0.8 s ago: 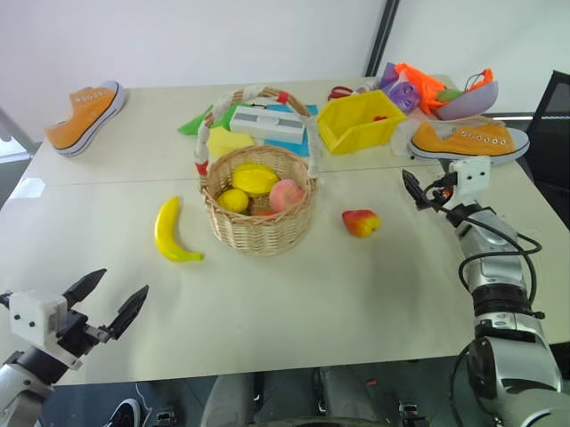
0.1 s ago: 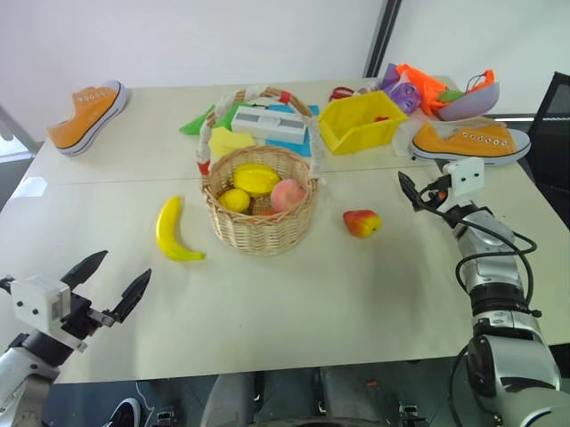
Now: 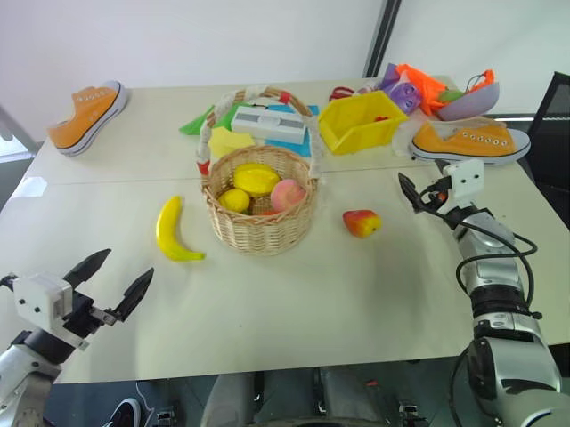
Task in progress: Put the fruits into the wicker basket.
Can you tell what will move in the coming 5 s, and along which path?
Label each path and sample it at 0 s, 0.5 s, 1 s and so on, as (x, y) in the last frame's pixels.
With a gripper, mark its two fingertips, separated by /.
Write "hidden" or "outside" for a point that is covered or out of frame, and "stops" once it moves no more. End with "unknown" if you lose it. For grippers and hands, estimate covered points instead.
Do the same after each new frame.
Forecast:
red and yellow fruit: (362, 222) (362, 222) (360, 222) (364, 222) (365, 219) (367, 213) (280, 172) (259, 196) stops
yellow banana: (170, 232) (170, 232) (169, 234) (172, 232) (172, 232) (172, 232) (170, 233) (171, 232) (171, 232) (175, 228) (148, 218)
left gripper: (111, 249)/(154, 267) (115, 244)/(157, 263) (167, 228)/(202, 259) (193, 245)/(219, 284) (193, 246)/(219, 284) (188, 244)/(215, 279) (152, 226)/(187, 252) (125, 226)/(166, 243) (126, 224)/(167, 225) (156, 229)/(179, 227) (130, 215)/(158, 216)
right gripper: (398, 173)/(435, 159) (389, 171)/(422, 156) (380, 199)/(403, 173) (352, 221)/(374, 194) (350, 224)/(370, 200) (355, 224)/(372, 203) (269, 190)/(288, 157) (280, 200)/(298, 156) (311, 260)/(311, 207) (310, 263)/(310, 209) (312, 245)/(317, 193)

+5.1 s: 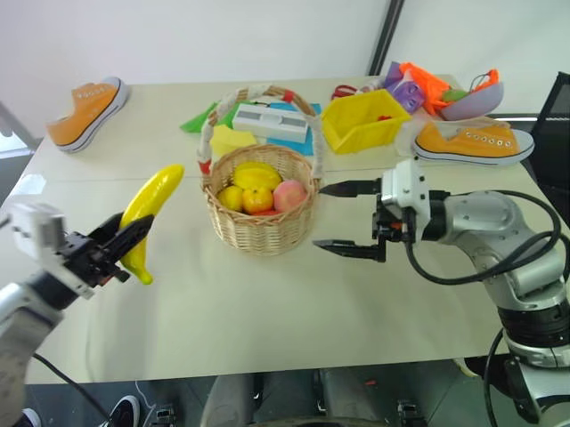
red and yellow fruit: (257, 200) (257, 200) (254, 200) (253, 200) (251, 201) (281, 188) (363, 184) (390, 186) (396, 186) stops
yellow banana: (143, 217) (235, 171) (249, 180) (249, 180) (247, 181) (281, 168) (366, 164) (395, 166) (403, 166) stops
wicker basket: (261, 188) (262, 188) (258, 188) (258, 188) (256, 188) (291, 175) (380, 171) (409, 173) (415, 175) stops
left gripper: (126, 213)/(154, 214) (218, 166)/(241, 171) (232, 159)/(269, 176) (156, 207)/(191, 232) (123, 228)/(160, 253) (150, 213)/(184, 240) (223, 198)/(248, 226) (258, 196)/(279, 226) (258, 196)/(280, 225) (232, 199)/(257, 225) (191, 204)/(221, 225)
right gripper: (313, 242)/(318, 190) (308, 220)/(319, 173) (306, 207)/(323, 163) (302, 175)/(331, 146) (297, 164)/(318, 154) (334, 149)/(351, 146) (431, 149)/(453, 148) (463, 155)/(487, 157) (451, 164)/(499, 157) (403, 189)/(447, 175) (330, 218)/(360, 188)

